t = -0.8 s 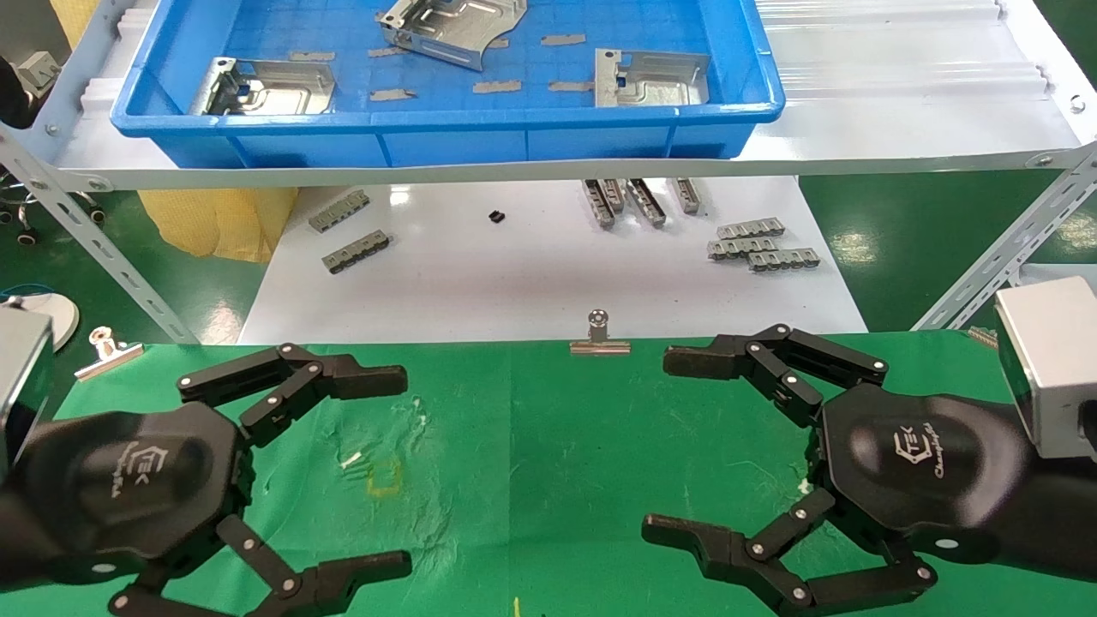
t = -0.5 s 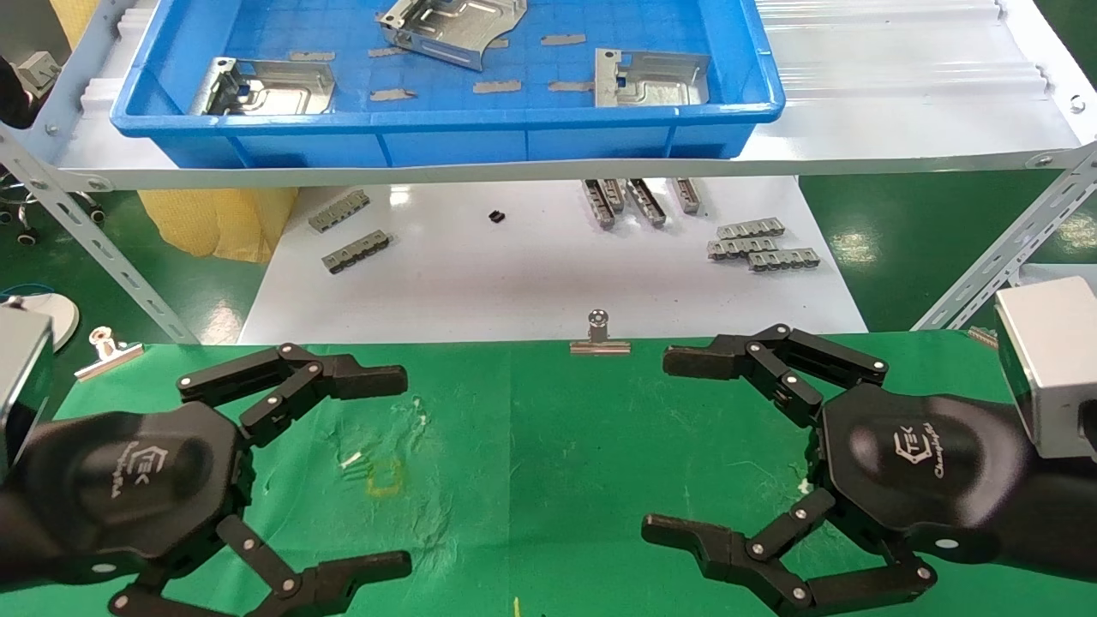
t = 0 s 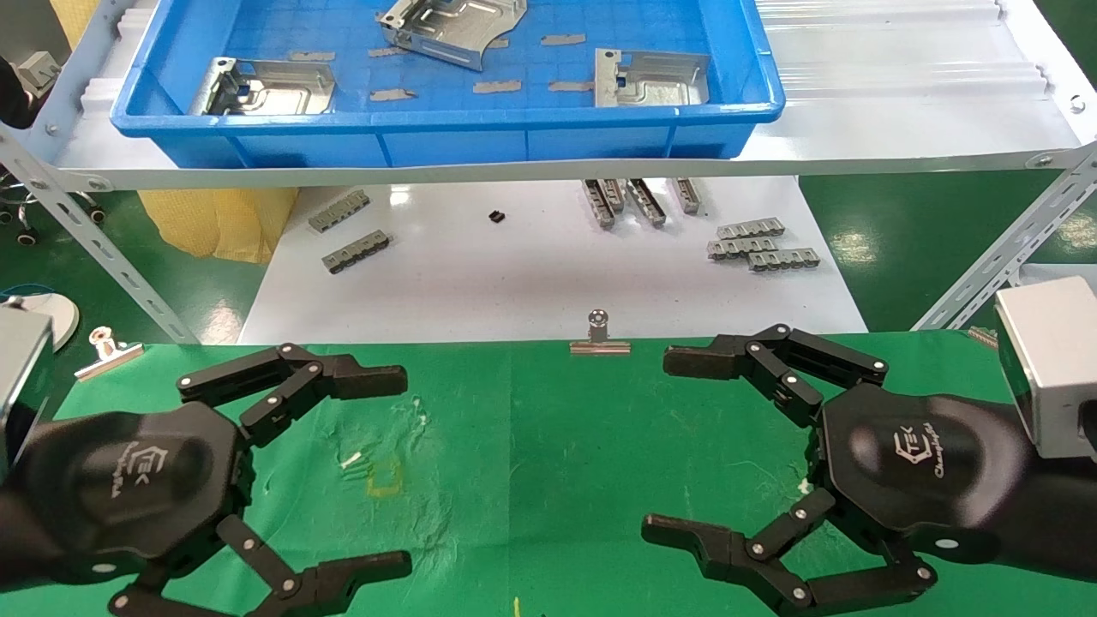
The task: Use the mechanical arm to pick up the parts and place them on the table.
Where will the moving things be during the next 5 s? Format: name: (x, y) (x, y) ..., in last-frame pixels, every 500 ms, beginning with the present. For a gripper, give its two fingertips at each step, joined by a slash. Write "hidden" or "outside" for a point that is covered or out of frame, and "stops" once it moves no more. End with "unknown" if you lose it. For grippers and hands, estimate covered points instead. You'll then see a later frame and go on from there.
stamped metal plate with curved cutout: (454, 22) (454, 22) (454, 22) (454, 22) (454, 22) (454, 22) (454, 22) (454, 22) (456, 13) (459, 0) (505, 64)
robot's left gripper: (405, 541)/(401, 389) (405, 541)/(401, 389) (405, 541)/(401, 389) (406, 523)/(400, 373) (437, 151)/(394, 62) outside outside outside outside outside outside
robot's right gripper: (655, 529)/(662, 360) (648, 518)/(656, 366) (632, 484)/(639, 388) (625, 448)/(628, 417) (625, 437)/(626, 428) (625, 436)/(626, 428) (625, 442)/(627, 423) (628, 469)/(634, 399) (643, 510)/(651, 371) (654, 527)/(662, 361) (655, 529)/(663, 360)

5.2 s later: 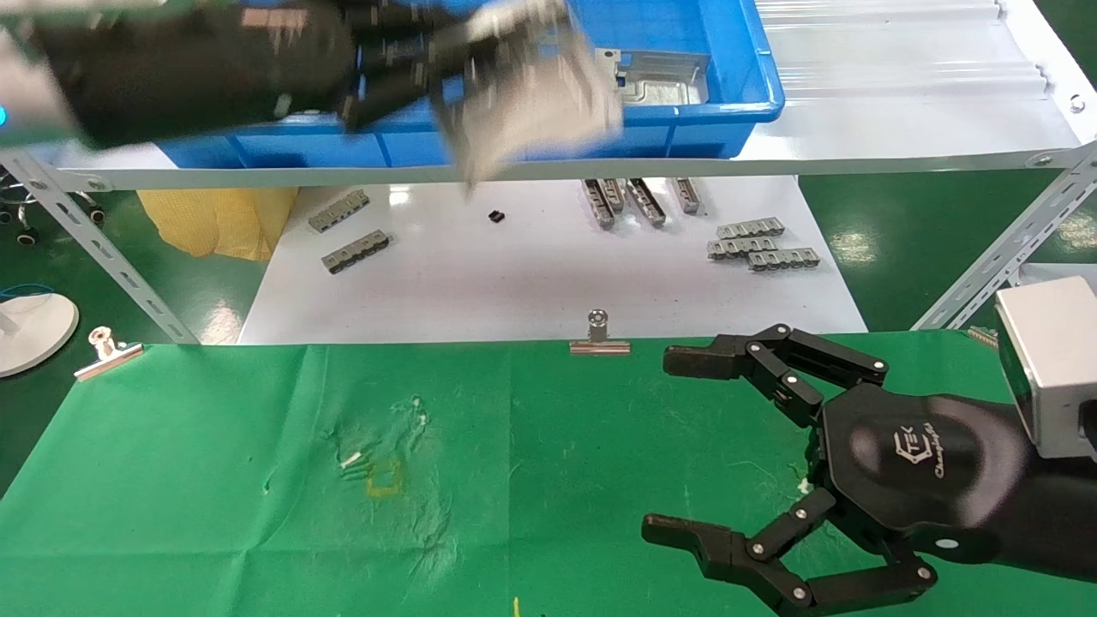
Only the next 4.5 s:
stamped metal plate with curved cutout: (523, 89) (343, 274) (370, 442) (371, 451) (371, 460) (372, 470) stops
robot's left gripper: (476, 23)/(469, 8) (342, 210)/(338, 195) (370, 383)/(370, 369) (383, 433)/(384, 421) (381, 427)/(381, 411) (383, 404)/(376, 367) (381, 411)/(366, 346) (394, 406)/(374, 329) (402, 407)/(382, 320) (404, 439)/(388, 332)

